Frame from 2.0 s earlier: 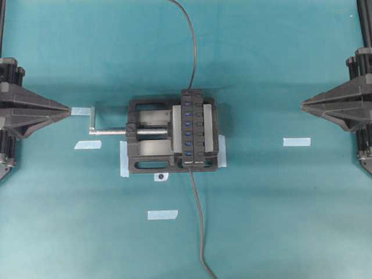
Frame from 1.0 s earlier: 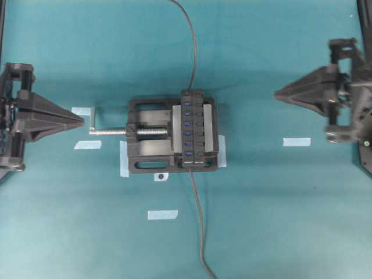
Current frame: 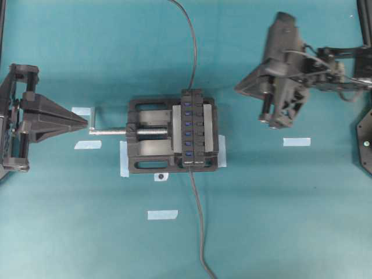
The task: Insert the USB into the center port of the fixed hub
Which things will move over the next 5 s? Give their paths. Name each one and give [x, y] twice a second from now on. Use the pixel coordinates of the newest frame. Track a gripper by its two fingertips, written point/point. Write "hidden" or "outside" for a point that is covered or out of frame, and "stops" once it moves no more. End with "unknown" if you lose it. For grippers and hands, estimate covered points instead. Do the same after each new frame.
robot's right gripper: [239, 88]/[239, 88] [218, 88]/[218, 88] [209, 90]/[209, 90] [202, 92]/[203, 91] [194, 106]/[197, 73] [187, 105]/[190, 75] [185, 103]/[187, 77] [185, 97]/[186, 85] [185, 93]/[185, 88] stops

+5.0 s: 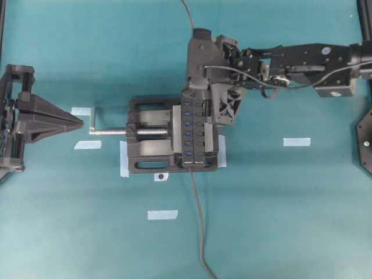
black USB plug with cable: [187, 91] [185, 93] [183, 100] [183, 107] [185, 112] [187, 117] [188, 120] stops
robot's right gripper: [185, 91]/[186, 87] [184, 90]/[185, 86] [182, 96]/[182, 91] [181, 108]/[181, 104] [183, 115]/[184, 111] [184, 119]/[184, 115] [186, 119]/[186, 115] [186, 120]/[186, 116] [189, 121]/[189, 118] stops

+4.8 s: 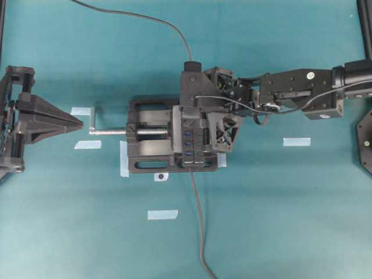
robot's right gripper: [189, 121]/[189, 118] [190, 123]/[190, 119] [191, 123]/[191, 119] [191, 123]/[191, 119] [193, 131]/[193, 110] [189, 131]/[191, 105] [193, 127]/[194, 100] [209, 125]/[211, 97] [226, 123]/[228, 95] [229, 123]/[231, 94] [228, 125]/[229, 96]

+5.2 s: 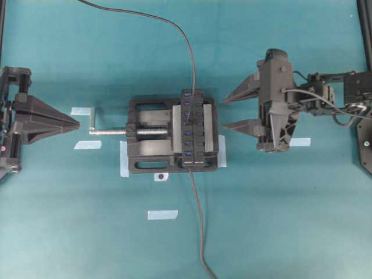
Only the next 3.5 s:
robot's right gripper: [226, 127]/[227, 97] [216, 131]/[217, 102] stops

